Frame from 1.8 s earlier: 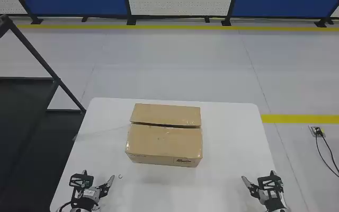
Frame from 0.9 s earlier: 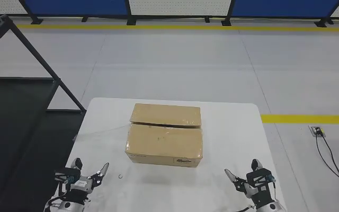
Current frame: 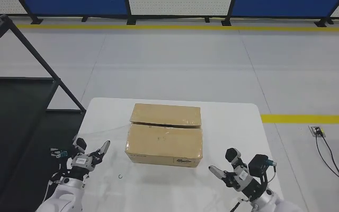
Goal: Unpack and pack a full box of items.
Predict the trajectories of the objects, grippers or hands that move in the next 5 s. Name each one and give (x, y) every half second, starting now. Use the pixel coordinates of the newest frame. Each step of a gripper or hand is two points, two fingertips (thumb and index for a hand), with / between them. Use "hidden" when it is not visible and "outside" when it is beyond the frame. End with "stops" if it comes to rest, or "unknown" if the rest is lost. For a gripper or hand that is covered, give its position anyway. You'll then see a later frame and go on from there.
robot's left gripper: (79, 140)/(111, 142) (82, 139)/(113, 141) (92, 136)/(117, 137) (94, 136)/(118, 138) (94, 137)/(117, 139) (96, 136)/(120, 138) (103, 138)/(126, 147) (107, 147)/(128, 161) (113, 146)/(136, 160) (120, 147)/(142, 163) (120, 148)/(142, 162)
robot's right gripper: (208, 170)/(229, 150) (206, 161)/(226, 144) (203, 148)/(212, 138) (200, 138)/(206, 132) (200, 137)/(201, 130) (212, 159)/(201, 141) (209, 178)/(198, 157) (207, 188)/(197, 164) (216, 182)/(202, 160) (218, 178)/(204, 157) (221, 154)/(210, 146)

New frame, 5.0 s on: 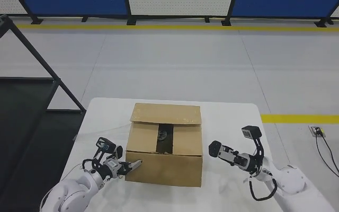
robot's left gripper: (120, 148)/(142, 162) (120, 148)/(142, 162) (120, 148)/(142, 162) (120, 148)/(142, 162) (120, 148)/(142, 162) (120, 148)/(142, 162) (120, 148)/(142, 162) (120, 148)/(142, 162) (120, 148)/(142, 162) (120, 148)/(142, 162) (105, 140)/(126, 146)
robot's right gripper: (221, 154)/(210, 146) (211, 124)/(200, 138) (207, 121)/(196, 137) (196, 109)/(190, 128) (198, 85)/(189, 104) (191, 83)/(186, 103) (192, 70)/(189, 92) (184, 68)/(184, 91) (178, 74)/(182, 97) (175, 77)/(179, 99) (175, 74)/(177, 97)

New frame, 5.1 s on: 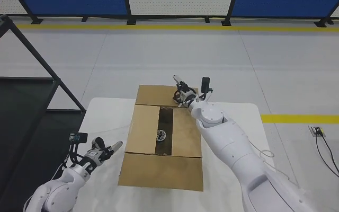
human hand: outside outside outside outside outside (86, 10)/(82, 11) (78, 11)/(75, 14) (40, 16)/(35, 21) outside outside outside
robot's left gripper: (100, 140)/(123, 143) (107, 143)/(131, 146) (110, 142)/(134, 147) (107, 139)/(130, 142) (97, 136)/(120, 136) (97, 137)/(120, 137) (95, 136)/(118, 135) (93, 136)/(115, 133) (96, 136)/(119, 134) (88, 133)/(110, 129) (77, 136)/(98, 131)
robot's right gripper: (175, 74)/(177, 96) (181, 67)/(181, 89) (180, 71)/(183, 94) (181, 68)/(182, 91) (165, 74)/(164, 97) (152, 93)/(159, 111) (150, 103)/(160, 120) (149, 110)/(163, 125) (152, 107)/(158, 124) (141, 100)/(148, 117) (125, 99)/(137, 115)

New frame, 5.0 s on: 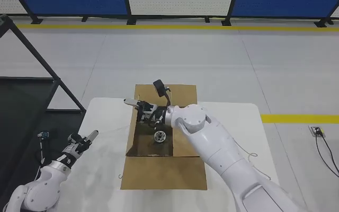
robot's left gripper: (77, 136)/(98, 131) (77, 137)/(97, 132) (62, 140)/(80, 133) (68, 140)/(86, 139) (85, 143)/(107, 145) (85, 143)/(108, 143) stops
robot's right gripper: (125, 99)/(137, 115) (123, 99)/(135, 115) (104, 98)/(123, 115) (99, 107)/(119, 122) (96, 104)/(115, 118) (104, 101)/(118, 111) (117, 101)/(132, 110) (116, 105)/(133, 114) (106, 119)/(128, 127) (103, 123)/(126, 131) (104, 126)/(128, 134)

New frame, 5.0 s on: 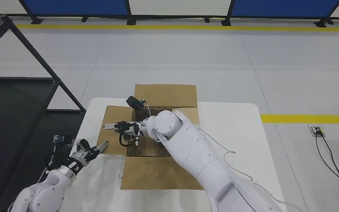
robot's left gripper: (85, 142)/(108, 142) (85, 141)/(108, 142) (79, 133)/(103, 135) (90, 126)/(117, 135) (132, 131)/(154, 141) (139, 135)/(161, 143) (151, 134)/(171, 136) (161, 129)/(181, 125) (168, 129)/(183, 122) (173, 125)/(183, 117) (172, 122)/(181, 116)
robot's right gripper: (104, 126)/(128, 134) (101, 119)/(124, 127) (116, 109)/(130, 115) (135, 104)/(144, 107) (176, 127)/(177, 121) (183, 130)/(182, 124) (188, 139)/(183, 127) (208, 159)/(195, 137) (203, 161)/(192, 138) (201, 166)/(191, 141) (190, 166)/(185, 141)

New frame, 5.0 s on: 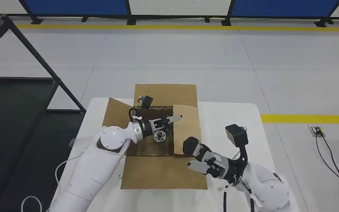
robot's left gripper: (172, 122)/(181, 116) (178, 120)/(187, 117) (184, 118)/(196, 117) (179, 117)/(191, 117) (158, 121)/(170, 126) (137, 128)/(147, 133) (138, 131)/(148, 137) (138, 131)/(148, 137) (133, 129)/(141, 134) (133, 129)/(142, 132) (133, 127)/(141, 130)
robot's right gripper: (190, 166)/(185, 141) (166, 175)/(176, 151) (159, 165)/(177, 147) (172, 154)/(191, 140) (192, 137)/(209, 133) (199, 131)/(215, 130) (203, 127)/(216, 128) (201, 127)/(215, 133) (196, 127)/(211, 133) (194, 133)/(208, 137) (196, 126)/(214, 129)

